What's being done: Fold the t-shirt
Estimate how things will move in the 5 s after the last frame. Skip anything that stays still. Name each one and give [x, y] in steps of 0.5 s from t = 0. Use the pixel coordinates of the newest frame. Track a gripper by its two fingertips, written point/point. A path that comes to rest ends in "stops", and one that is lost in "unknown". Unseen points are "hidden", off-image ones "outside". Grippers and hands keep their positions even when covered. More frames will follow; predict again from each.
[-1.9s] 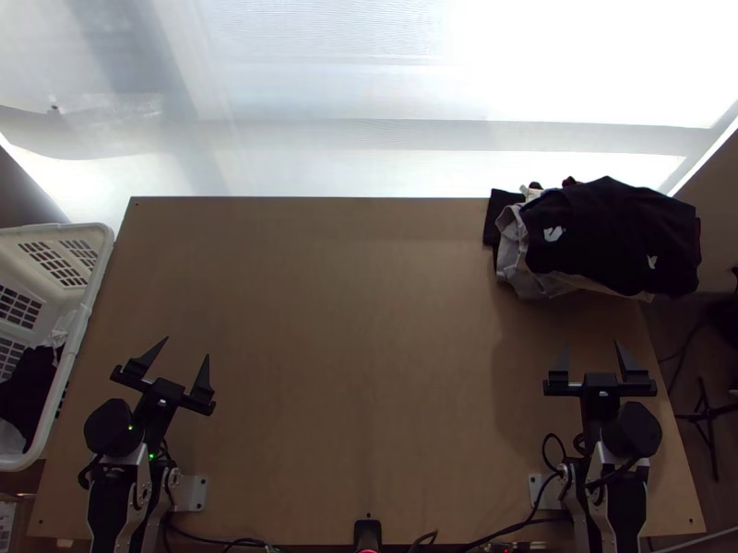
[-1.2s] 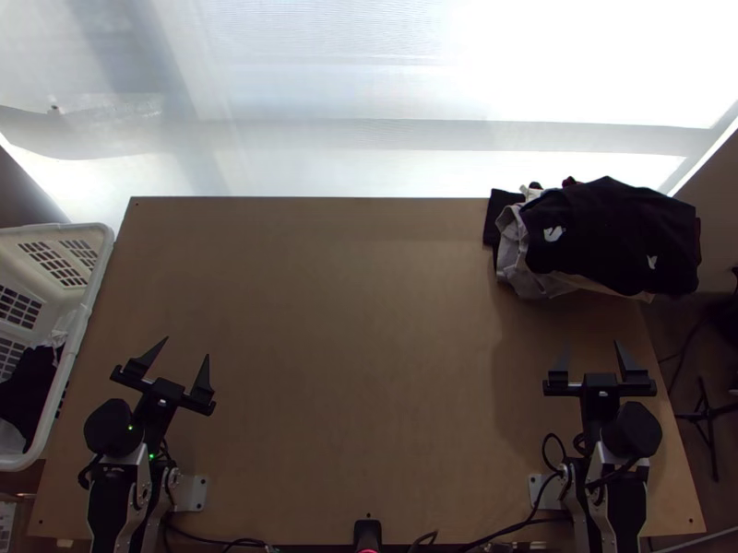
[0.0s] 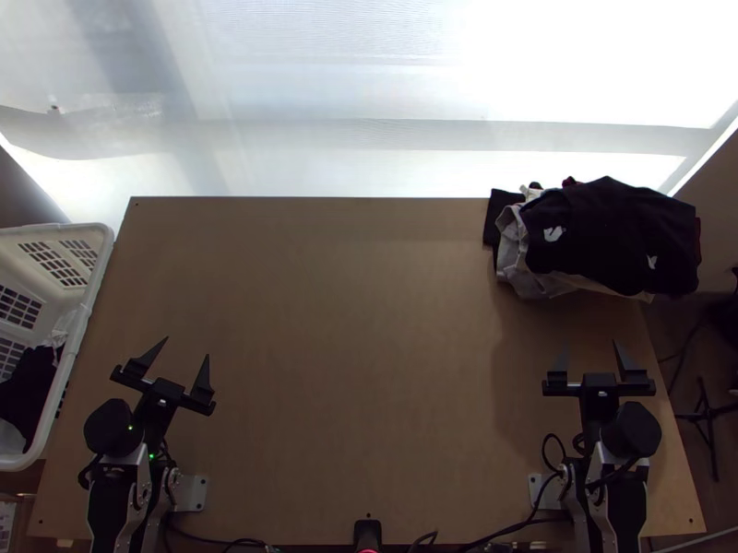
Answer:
black t-shirt: [25, 386] [25, 386] [25, 386] [25, 386] [25, 386] [25, 386] [25, 386] [25, 386] [25, 386] [30, 374] [37, 352]
robot's left gripper: [176, 342]/[216, 362] [180, 342]/[219, 363] [190, 343]/[227, 366] [197, 345]/[233, 370] [131, 315]/[181, 322] outside/[55, 270] outside/[22, 298] [1, 330]/[37, 317] [46, 314]/[74, 306] [73, 321]/[96, 311] [90, 314]/[90, 314]
robot's right gripper: [560, 342]/[612, 338] [548, 342]/[598, 335] [540, 344]/[590, 334] [537, 344]/[586, 333] [569, 311]/[627, 301] [598, 234]/[666, 222] [601, 209]/[673, 192] [589, 216]/[658, 196] [585, 216]/[651, 194] [581, 214]/[646, 191] [573, 211]/[636, 186]

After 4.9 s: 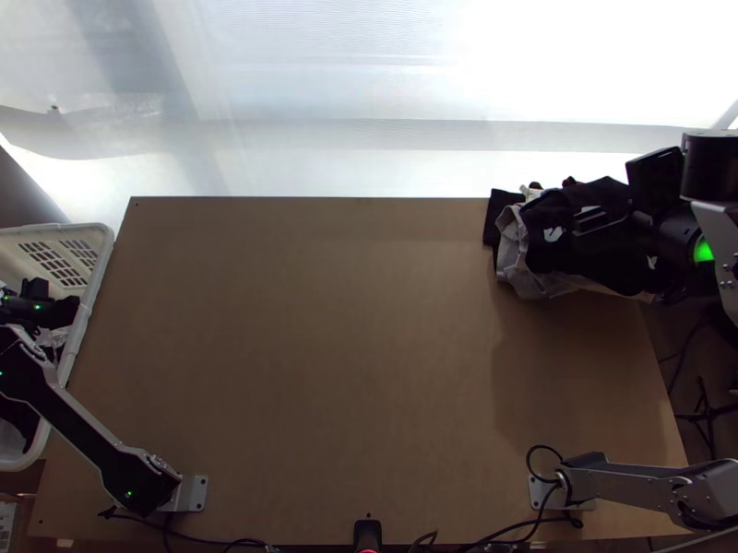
black t-shirt: [33, 363] [53, 309] [60, 253] [162, 268] [304, 321] [352, 343] stops
robot's left gripper: [91, 318]/[93, 316] [40, 281]/[40, 281] [4, 184]/[4, 184] [212, 188]/[212, 188] [453, 292]/[453, 292] [479, 298]/[497, 343] [300, 273]/[317, 304] [230, 276]/[247, 301] [216, 273]/[234, 297] [213, 279]/[231, 302] [214, 285]/[231, 308]
robot's right gripper: [575, 211]/[639, 187] [569, 211]/[631, 186] [556, 244]/[614, 216] [572, 283]/[631, 257] [637, 317]/[705, 301] [651, 321]/[719, 310] [547, 339]/[592, 318] [503, 374]/[535, 357] [488, 386]/[514, 375] [486, 374]/[495, 370] [485, 358]/[485, 358]

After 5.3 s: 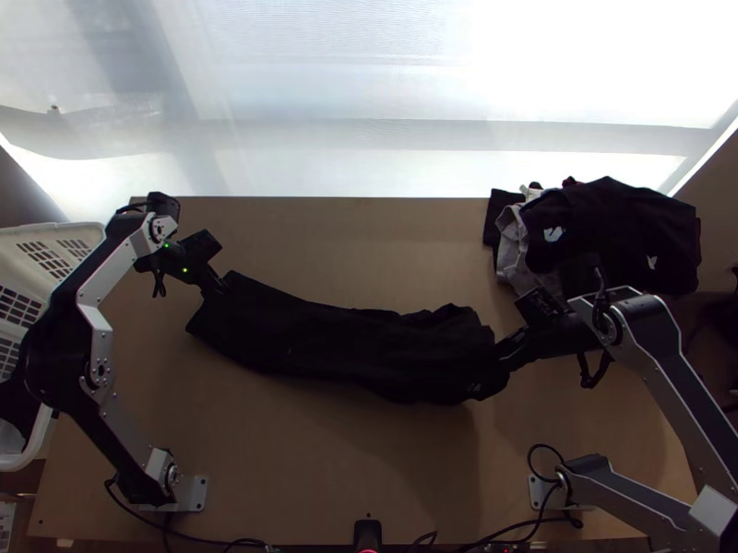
black t-shirt: [352, 343] [353, 346] [385, 346] [418, 346] [444, 347] [444, 350] [436, 349] [397, 337] [366, 392] [358, 411] [357, 411]
robot's left gripper: [217, 281]/[234, 302] [229, 280]/[235, 284] [196, 235]/[201, 238] [202, 267]/[222, 281] [276, 303]/[295, 319] [299, 307]/[318, 322] [316, 306]/[322, 310] [280, 287]/[280, 287] [220, 364]/[220, 364] [226, 389]/[242, 413] [236, 346]/[252, 366]
robot's right gripper: [489, 352]/[489, 351] [495, 349]/[496, 348] [514, 317]/[515, 316] [542, 280]/[543, 279] [548, 301]/[549, 300] [549, 306]/[550, 305] [547, 310]/[548, 309] [540, 323]/[541, 322] [524, 392]/[525, 391] [509, 425]/[509, 425] [510, 429]/[510, 428]

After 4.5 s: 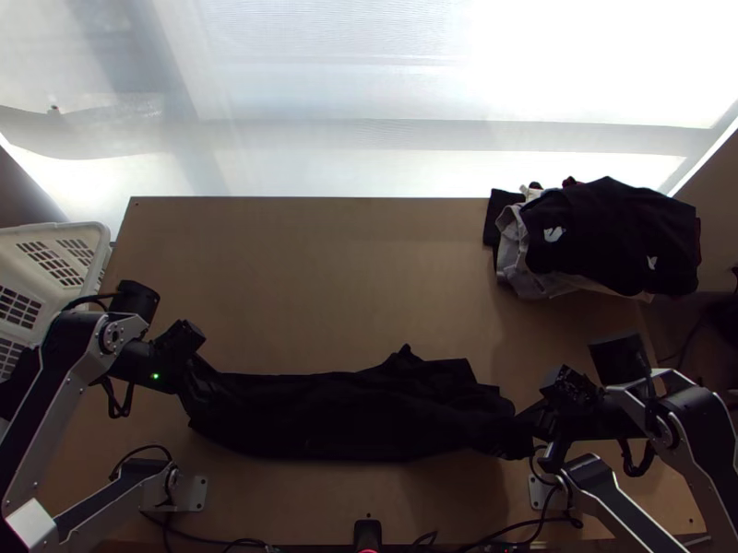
black t-shirt: [357, 411] [357, 411] [360, 399] [368, 353] [377, 308] [373, 303] [353, 362] [354, 364] [354, 364] [353, 362] [352, 357]
robot's left gripper: [225, 386]/[241, 409] [237, 345]/[254, 365] [245, 360]/[261, 386] [247, 364]/[249, 366] [236, 279]/[237, 280] [194, 258]/[197, 260] [222, 374]/[240, 408] [217, 338]/[239, 369] [222, 326]/[244, 351] [238, 334]/[240, 336] [214, 312]/[216, 313]
robot's right gripper: [509, 426]/[509, 425] [510, 429]/[510, 428] [510, 425]/[511, 424] [511, 420]/[511, 419] [521, 326]/[521, 325] [523, 341]/[524, 340] [509, 432]/[510, 431] [508, 434]/[508, 433] [508, 432]/[508, 431] [506, 427]/[506, 426] [520, 386]/[521, 384]

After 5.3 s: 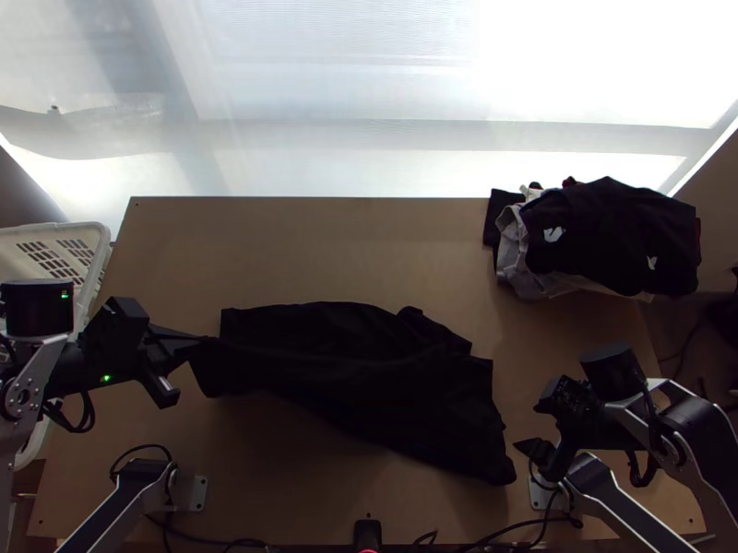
black t-shirt: [369, 380] [369, 383] [369, 383] [369, 383] [369, 383] [369, 383] [366, 384] [360, 389] [354, 393] stops
robot's left gripper: [205, 341]/[207, 344] [203, 359]/[205, 362] [198, 351]/[200, 353] [191, 342]/[193, 345] [190, 342]/[192, 345] [189, 344]/[191, 346] [185, 344]/[187, 346] [161, 330]/[161, 331] [163, 360]/[164, 361] [166, 368]/[167, 369] [167, 367]/[167, 367]
robot's right gripper: [511, 448]/[532, 410] [475, 407]/[499, 372] [465, 419]/[485, 387] [482, 443]/[501, 412] [475, 448]/[492, 416] [470, 447]/[484, 418] [473, 422]/[473, 421] [507, 395]/[507, 395] [497, 450]/[515, 405] [440, 438]/[454, 398] [426, 443]/[438, 412]

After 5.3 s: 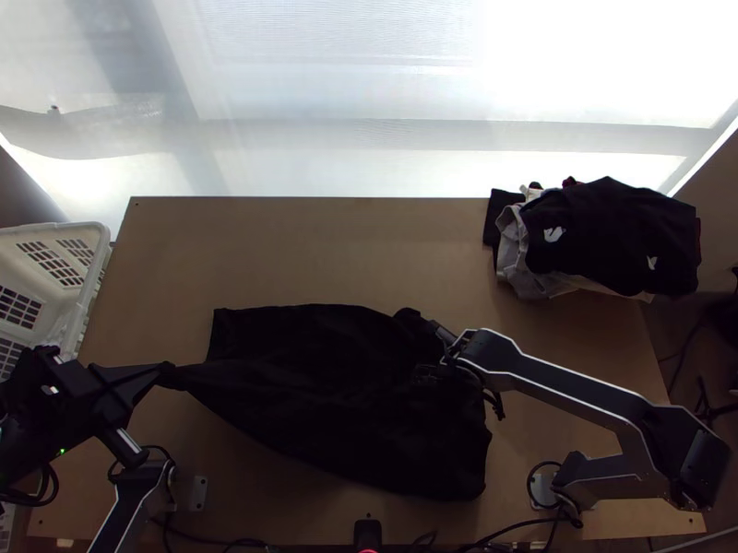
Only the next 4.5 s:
black t-shirt: [352, 394] [350, 379] [345, 368] [345, 373] [349, 356] [344, 295] [343, 313] [343, 331] [345, 333] [348, 334]
robot's left gripper: [168, 366]/[168, 367] [160, 355]/[161, 356] [84, 310]/[85, 311] outside [114, 195]/[114, 195] [191, 196]/[191, 196] [202, 232]/[202, 232] [232, 295]/[232, 295] [206, 302]/[206, 302] [216, 289]/[216, 289]
robot's right gripper: [429, 433]/[431, 427] [442, 400]/[442, 399] [556, 328]/[556, 327] [733, 346]/[733, 346] [536, 205]/[536, 205] [476, 189]/[476, 189] [448, 231]/[448, 231] [444, 313]/[444, 313] [462, 336]/[462, 336] [446, 348]/[468, 325]

